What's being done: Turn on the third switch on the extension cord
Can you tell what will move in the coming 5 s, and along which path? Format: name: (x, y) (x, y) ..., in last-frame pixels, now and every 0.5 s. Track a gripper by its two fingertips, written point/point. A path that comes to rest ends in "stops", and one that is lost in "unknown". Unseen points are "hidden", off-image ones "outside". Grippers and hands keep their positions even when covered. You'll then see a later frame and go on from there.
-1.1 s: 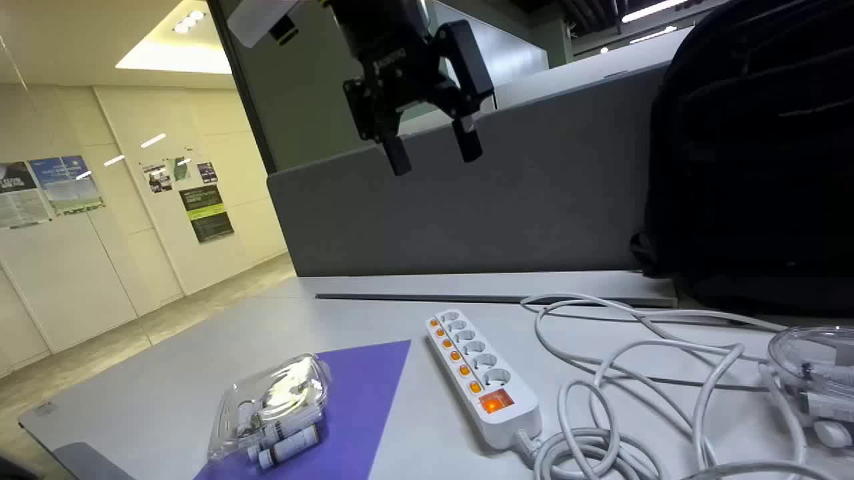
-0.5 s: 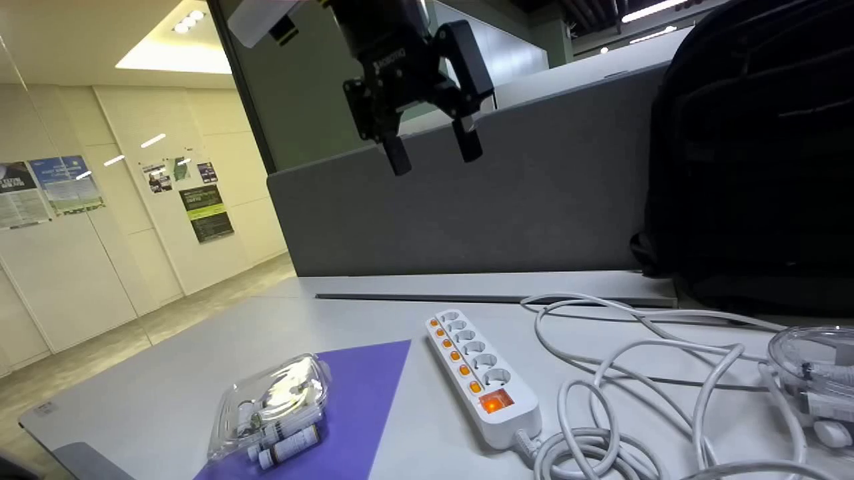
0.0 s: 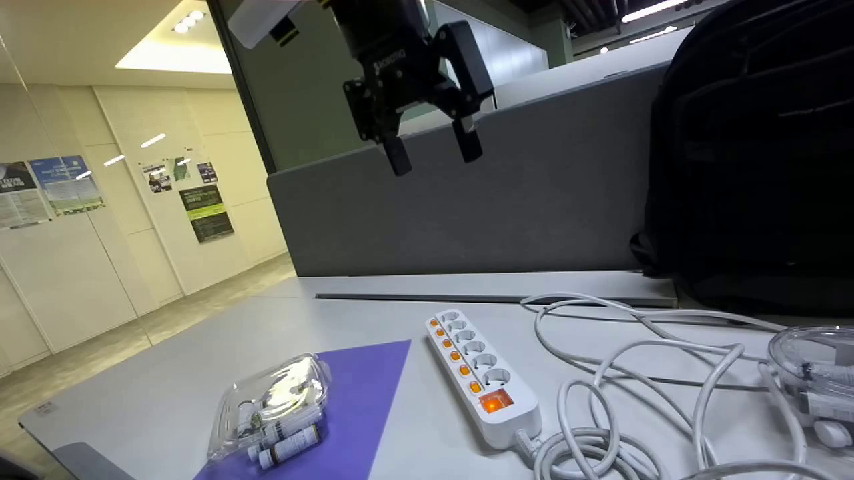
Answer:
gripper: (472, 160)/(407, 172) (471, 190)/(412, 200) (450, 249)/(417, 251) (452, 270)/(446, 270) (449, 289)/(448, 289) (447, 293)/(447, 293) (439, 311)/(438, 311) (440, 327)/(440, 327) (445, 335)/(444, 335) (443, 340)/(442, 340) (438, 344)/(438, 344)

